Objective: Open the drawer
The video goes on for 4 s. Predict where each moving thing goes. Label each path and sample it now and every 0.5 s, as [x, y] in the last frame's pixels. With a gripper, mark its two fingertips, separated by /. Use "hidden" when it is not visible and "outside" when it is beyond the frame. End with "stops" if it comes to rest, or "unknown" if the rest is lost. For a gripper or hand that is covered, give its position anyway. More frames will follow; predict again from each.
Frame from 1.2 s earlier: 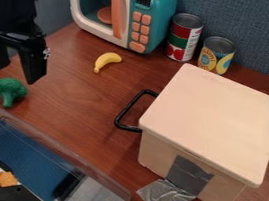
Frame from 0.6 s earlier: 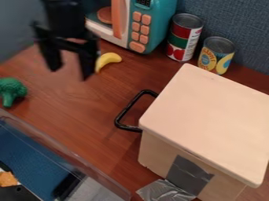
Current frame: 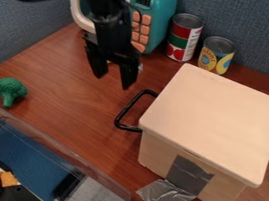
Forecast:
wooden drawer with red front: [190, 131] [190, 131] [190, 131] [189, 131] [181, 128] [156, 117] [140, 110] [138, 109] [135, 108]
yellow toy corn: hidden hidden hidden hidden hidden [147, 105] [137, 102] [135, 102] [132, 101]
blue cloth: hidden hidden hidden hidden hidden [144, 110] [134, 107] [131, 106] [129, 104]
black robot gripper: [101, 76]/[127, 88] [112, 92]/[136, 104] [112, 104]/[132, 114] [111, 114]/[126, 122] [110, 115]/[115, 118] [84, 103]/[90, 106] [69, 97]/[74, 100] [64, 93]/[75, 100] [59, 89]/[75, 100]

